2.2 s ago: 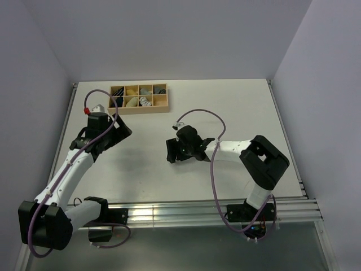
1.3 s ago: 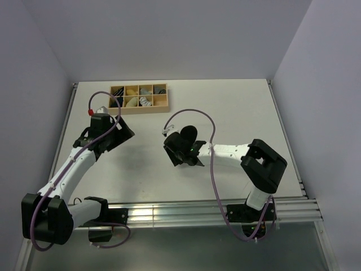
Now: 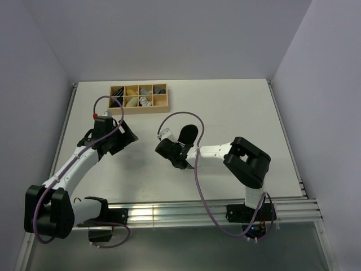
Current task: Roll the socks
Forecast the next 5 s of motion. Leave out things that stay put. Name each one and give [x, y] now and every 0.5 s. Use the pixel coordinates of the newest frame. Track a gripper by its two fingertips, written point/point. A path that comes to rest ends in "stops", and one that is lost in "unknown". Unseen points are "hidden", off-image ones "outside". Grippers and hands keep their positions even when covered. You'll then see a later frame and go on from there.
black sock with white stripes: [183, 145] [175, 151] [173, 152] stops
robot's left gripper: [124, 147]/[137, 138] [139, 157]/[152, 148] [146, 165]/[159, 157] [155, 163]/[166, 156] [160, 160]/[160, 160] [161, 159]/[161, 159] [162, 159]/[162, 159] [161, 159]/[161, 159] [161, 159]/[161, 159] [158, 161]/[161, 159] [151, 157]/[158, 153]
robot's right gripper: [179, 156]/[179, 156] [165, 168]/[165, 168] [165, 165]/[165, 165] [162, 163]/[162, 163] [164, 163]/[164, 163] [162, 161]/[168, 159] [159, 166]/[166, 160] [161, 169]/[167, 164] [162, 165]/[164, 164] [165, 162]/[165, 162] [166, 161]/[166, 161]

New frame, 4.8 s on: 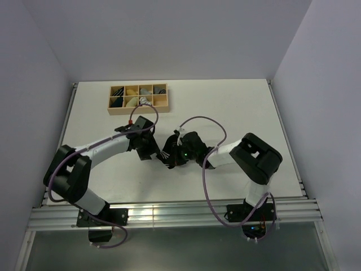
robot's left gripper: [152, 158]/[160, 154] [152, 164]/[158, 160] [158, 160]/[163, 157] [163, 156]/[163, 156] [160, 157]/[160, 157] stops
robot's right gripper: [167, 162]/[167, 162] [168, 161]/[168, 161] [167, 161]/[167, 161] [167, 161]/[167, 161] [172, 156]/[177, 156] [160, 166]/[163, 163] [157, 168]/[159, 167] [165, 159]/[167, 158] [166, 159]/[168, 157] [161, 163]/[165, 160] [160, 164]/[163, 162]

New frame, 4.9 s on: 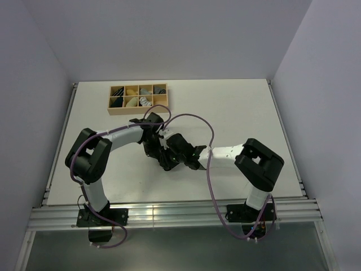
robot's right gripper: [160, 164]/[164, 162] [162, 162]/[162, 162] [168, 158]/[168, 158] stops

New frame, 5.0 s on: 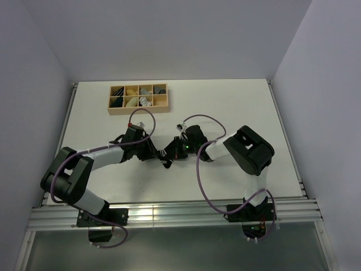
black sock with white stripes: [170, 152] [170, 152] [171, 152] [172, 152] [173, 153] [174, 153] [174, 153] [175, 153] [178, 152] stops
robot's left gripper: [155, 157]/[159, 154] [155, 159]/[159, 157] [159, 156]/[162, 154] [162, 154]/[162, 154] [159, 156]/[159, 156] [160, 156]/[160, 156] [160, 156]/[160, 156] [152, 159]/[160, 156] [154, 158]/[162, 154] [158, 160]/[164, 157] [163, 158]/[168, 156]
robot's right gripper: [166, 158]/[166, 158] [166, 158]/[166, 158] [166, 158]/[166, 158] [169, 157]/[171, 157] [167, 166]/[172, 162] [159, 164]/[164, 159] [164, 163]/[165, 163] [168, 163]/[168, 163] [172, 162]/[172, 162] stops

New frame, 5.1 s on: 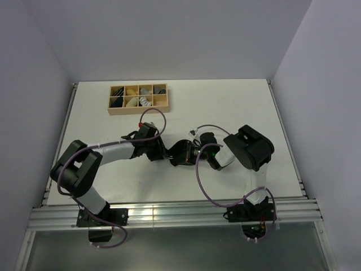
black sock with white stripes: [179, 152] [180, 152] [180, 152] [179, 152] [180, 152] [179, 152] [177, 150] [176, 152] [170, 156] stops
robot's left gripper: [163, 158]/[169, 155] [168, 155]/[170, 154] [169, 155]/[169, 155] [167, 157]/[167, 157] [167, 157]/[167, 157] [167, 157]/[167, 157] [166, 156]/[166, 156] [163, 156]/[164, 156] [152, 155]/[161, 150] [152, 161]/[160, 156] [153, 164]/[162, 159]
robot's right gripper: [173, 162]/[173, 162] [173, 162]/[173, 162] [175, 160]/[180, 159] [168, 160]/[173, 157] [166, 162]/[169, 160] [168, 162]/[173, 159] [168, 159]/[172, 157] [167, 160]/[167, 160] [166, 166]/[166, 166] [169, 165]/[169, 165] [169, 164]/[169, 164]

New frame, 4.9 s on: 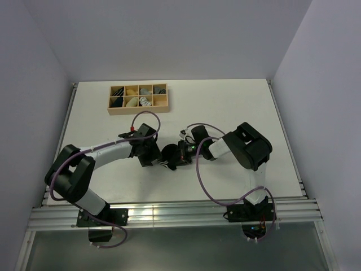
black sock with white stripes: [170, 156] [170, 156] [172, 155] [173, 153] [174, 154] [175, 153] [176, 153] [177, 153] [179, 153] stops
robot's left gripper: [153, 164]/[162, 159] [154, 165]/[162, 159] [162, 158]/[162, 158] [164, 156]/[164, 156] [164, 156]/[164, 156] [164, 156]/[164, 156] [152, 157]/[164, 151] [154, 155]/[164, 148] [160, 158]/[169, 152] [164, 155]/[172, 148] [171, 151]/[171, 151]
robot's right gripper: [169, 164]/[169, 164] [168, 163]/[168, 163] [169, 162]/[169, 162] [171, 156]/[176, 155] [166, 163]/[172, 158] [168, 162]/[168, 162] [169, 159]/[169, 159] [173, 158]/[173, 158] [174, 158]/[174, 158] stops

